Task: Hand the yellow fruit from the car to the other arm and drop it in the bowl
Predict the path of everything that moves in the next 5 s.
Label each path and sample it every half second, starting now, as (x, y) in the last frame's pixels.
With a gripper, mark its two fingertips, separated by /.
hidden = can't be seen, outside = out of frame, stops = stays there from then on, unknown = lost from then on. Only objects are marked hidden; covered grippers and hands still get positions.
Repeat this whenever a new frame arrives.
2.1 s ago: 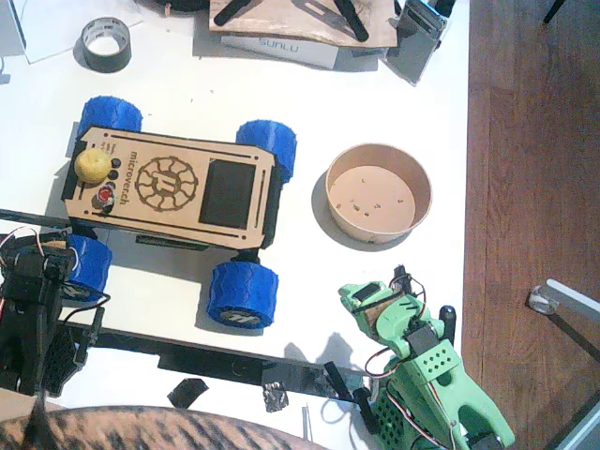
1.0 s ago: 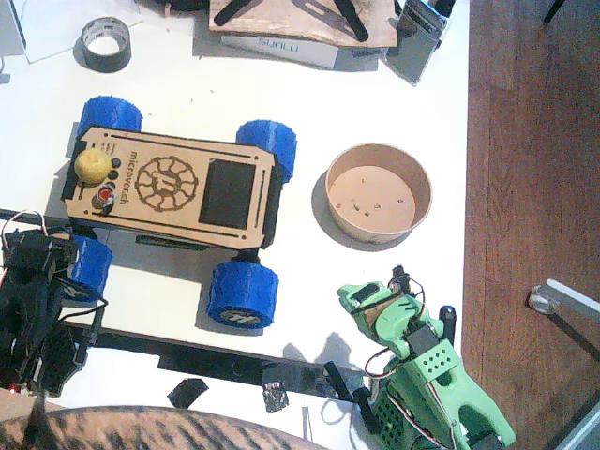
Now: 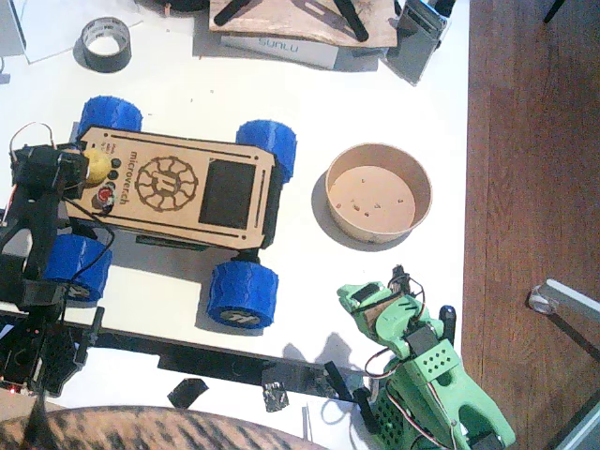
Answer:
yellow fruit: (93, 166) (93, 166) (93, 166) (93, 166) (93, 166) (92, 166) (92, 164) (94, 161) (103, 164) (167, 217) (221, 272)
left gripper: (75, 174)/(77, 156) (77, 175)/(76, 126) (82, 177)/(80, 120) (88, 178)/(84, 115) (91, 179)/(89, 119) (92, 180)/(92, 134) (91, 178)/(93, 148) (92, 175)/(95, 145) (103, 179)/(101, 149) (171, 232)/(160, 203) (224, 286)/(215, 256)
right gripper: (341, 299)/(338, 291) (340, 299)/(337, 291) (340, 299)/(337, 291) (340, 299)/(337, 291) (340, 299)/(337, 291) (340, 299)/(337, 291) (340, 299)/(337, 291) (340, 299)/(337, 291) (340, 299)/(337, 291) (335, 296)/(332, 289) (319, 302)/(315, 296)

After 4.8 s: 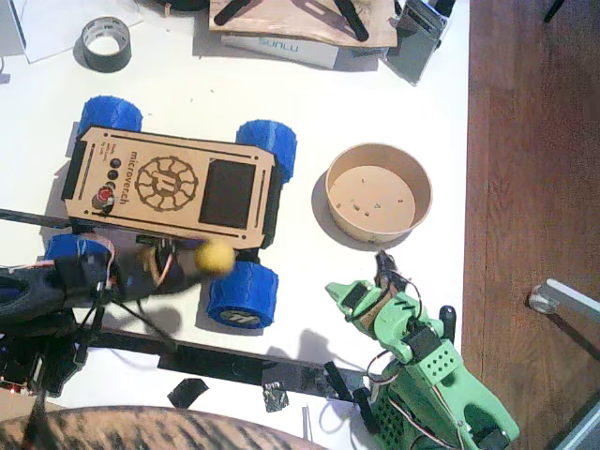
yellow fruit: (215, 258) (230, 292) stops
left gripper: (218, 273)/(208, 244) (232, 306)/(225, 274) (235, 306)/(227, 274) (235, 306)/(227, 274) (235, 306)/(227, 274) (235, 307)/(227, 274) (235, 308)/(227, 275) (235, 309)/(227, 277) (234, 310)/(226, 278) (234, 310)/(226, 278) (234, 310)/(214, 259)
right gripper: (330, 293)/(326, 287) (302, 315)/(299, 310) (277, 320)/(261, 338) (266, 306)/(240, 331) (270, 292)/(234, 307) (257, 284)/(222, 301) (246, 286)/(211, 296) (234, 289)/(200, 291) (226, 292)/(204, 292) stops

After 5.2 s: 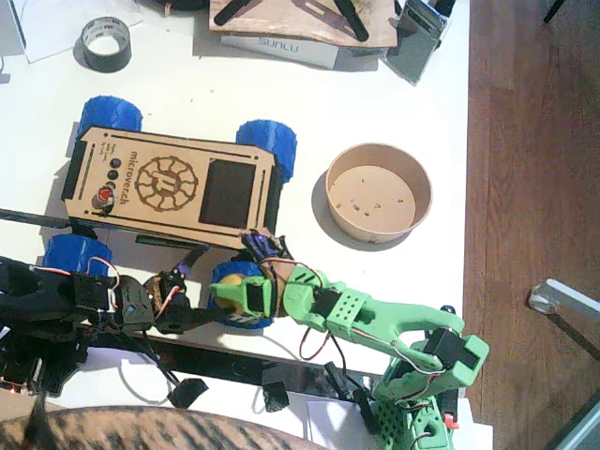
yellow fruit: (233, 293) (263, 231) (312, 178) (348, 162) (365, 160) (365, 157) hidden hidden (365, 202) stops
left gripper: (234, 310)/(206, 247) (205, 288)/(184, 233) (139, 260)/(131, 226) (88, 260)/(87, 250) (82, 259)/(82, 250) stops
right gripper: (229, 290)/(209, 288) (259, 232)/(246, 214) (308, 182)/(305, 159) (345, 172)/(351, 145) (362, 172)/(368, 145) (360, 172)/(366, 144) (348, 185)/(352, 158) (339, 203)/(341, 179) (340, 242)/(341, 228) (349, 272)/(349, 262) (351, 280)/(351, 270)

